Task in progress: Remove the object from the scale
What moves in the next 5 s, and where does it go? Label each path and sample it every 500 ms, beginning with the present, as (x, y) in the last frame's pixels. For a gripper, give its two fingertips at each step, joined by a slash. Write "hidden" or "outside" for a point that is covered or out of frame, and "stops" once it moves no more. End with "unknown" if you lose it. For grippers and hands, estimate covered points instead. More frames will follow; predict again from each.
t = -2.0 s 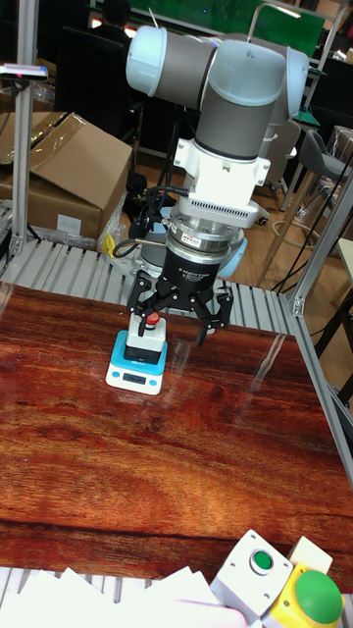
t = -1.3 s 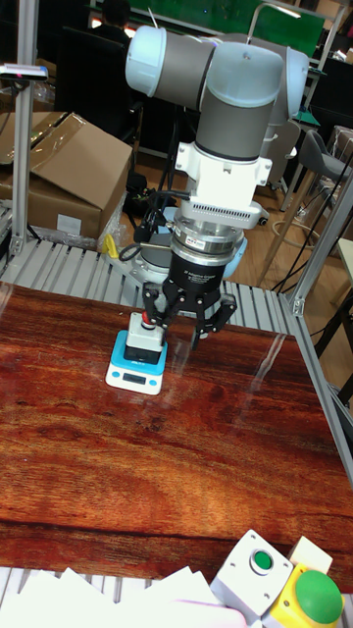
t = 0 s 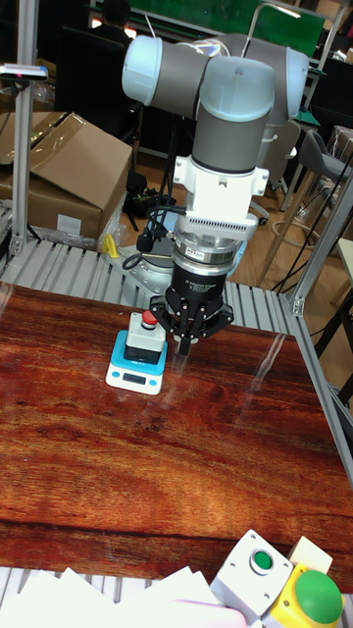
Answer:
black two-finger gripper: (181, 353)/(186, 354) (183, 355)/(188, 355) (185, 355)/(190, 356) (188, 355)/(193, 356) (183, 348)/(191, 349) (161, 330)/(176, 331) (134, 310)/(156, 312) (133, 305)/(156, 307) (134, 298)/(158, 300) (134, 303)/(160, 305) (134, 308)/(162, 310)

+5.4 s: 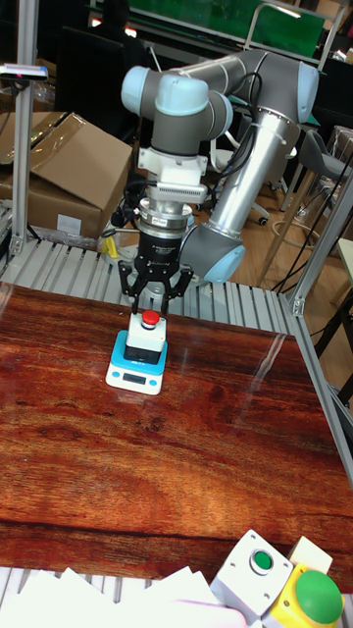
white box with red push button: (145, 338) (145, 338) (145, 337) (144, 336) (142, 334) (144, 329) (145, 323) (164, 340) (176, 355) (180, 369) (189, 384)
black two-finger gripper: (135, 312)/(164, 315) (136, 315)/(163, 317) (137, 317)/(161, 319) (138, 315)/(160, 318) (138, 313)/(160, 316) (139, 308)/(162, 311) (140, 302)/(163, 305) (158, 319)/(182, 322) (171, 334)/(194, 337) (175, 348)/(200, 351) (184, 363)/(209, 365)

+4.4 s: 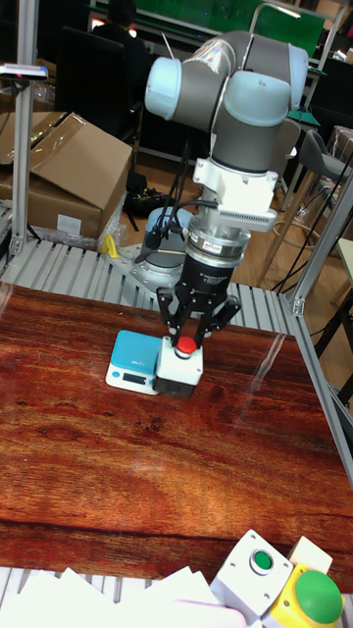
white box with red push button: (179, 366) (187, 381) (195, 396) (186, 411) (179, 422) (175, 420) (171, 417) (167, 421) (164, 425) (163, 428) (162, 428)
black two-finger gripper: (174, 345)/(198, 348) (182, 360)/(207, 363) (190, 374)/(216, 377) (180, 389)/(206, 392) (172, 401)/(198, 404) (169, 399)/(194, 401) (165, 397)/(190, 399) (161, 401)/(186, 404) (158, 406)/(183, 408) (156, 408)/(181, 410) (157, 400)/(180, 402)

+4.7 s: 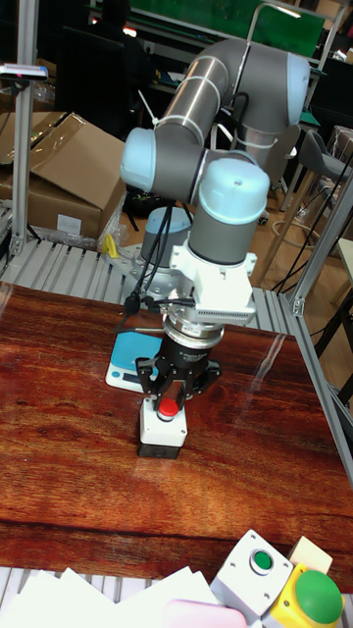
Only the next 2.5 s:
black two-finger gripper: (156, 409)/(181, 411) (157, 394)/(180, 396) (159, 380)/(179, 381) (161, 374)/(176, 375) (163, 369)/(173, 370) (165, 364)/(170, 365)

